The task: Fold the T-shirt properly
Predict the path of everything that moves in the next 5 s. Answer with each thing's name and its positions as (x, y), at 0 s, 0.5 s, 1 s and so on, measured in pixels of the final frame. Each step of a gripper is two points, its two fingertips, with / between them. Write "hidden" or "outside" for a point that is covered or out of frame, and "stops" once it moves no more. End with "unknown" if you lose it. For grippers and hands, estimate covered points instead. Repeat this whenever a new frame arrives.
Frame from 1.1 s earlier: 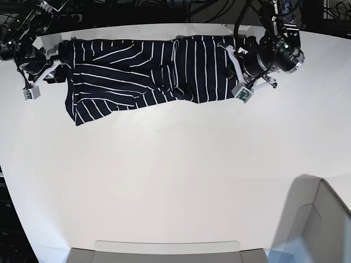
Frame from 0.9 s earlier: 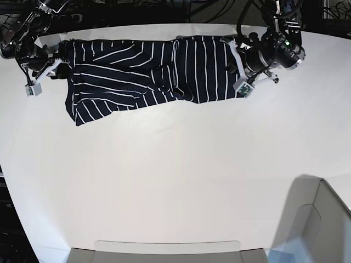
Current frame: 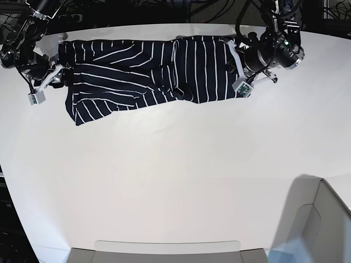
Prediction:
navy T-shirt with white stripes: (152, 75) (162, 76) (170, 82) (130, 96) (136, 98) (150, 95) (152, 93) (154, 91) (155, 90) (161, 100) (174, 117)
left gripper: (71, 81)/(61, 85) (110, 89)/(104, 94) (111, 103)/(106, 107) (67, 129)/(62, 132) (107, 134)/(102, 137) (134, 134)/(129, 136) (125, 140)/(119, 142) (115, 147)/(109, 148) (75, 137)/(69, 138) (89, 117)/(84, 118) (117, 90)/(113, 93)
right gripper: (229, 67)/(231, 73) (229, 67)/(231, 73) (230, 67)/(233, 73) (249, 65)/(253, 70) (265, 59)/(269, 64) (263, 64)/(268, 68) (257, 78)/(262, 82) (252, 92)/(257, 96) (186, 69)/(187, 75) (183, 74)/(184, 80) (209, 107)/(213, 113)

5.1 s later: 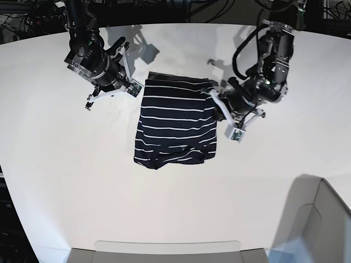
navy T-shirt with white stripes: (177, 121) (177, 121) (184, 123) (225, 130) (269, 133) (280, 127) (286, 124) stops
left gripper: (123, 85)/(118, 88) (59, 113)/(54, 112) (59, 102)/(54, 101) (57, 98)/(52, 97) (60, 100)/(55, 99) (65, 101)/(60, 100) (68, 99)/(63, 98) (69, 92)/(64, 90) (78, 77)/(72, 76) (94, 49)/(89, 50) (103, 32)/(99, 33)
right gripper: (214, 114)/(218, 120) (184, 132)/(188, 137) (176, 121)/(180, 126) (218, 132)/(222, 136) (269, 132)/(273, 135) (289, 124)/(293, 126) (299, 117)/(304, 118) (294, 106)/(299, 107) (287, 83)/(291, 84) (278, 53)/(282, 53) (273, 35)/(277, 35)

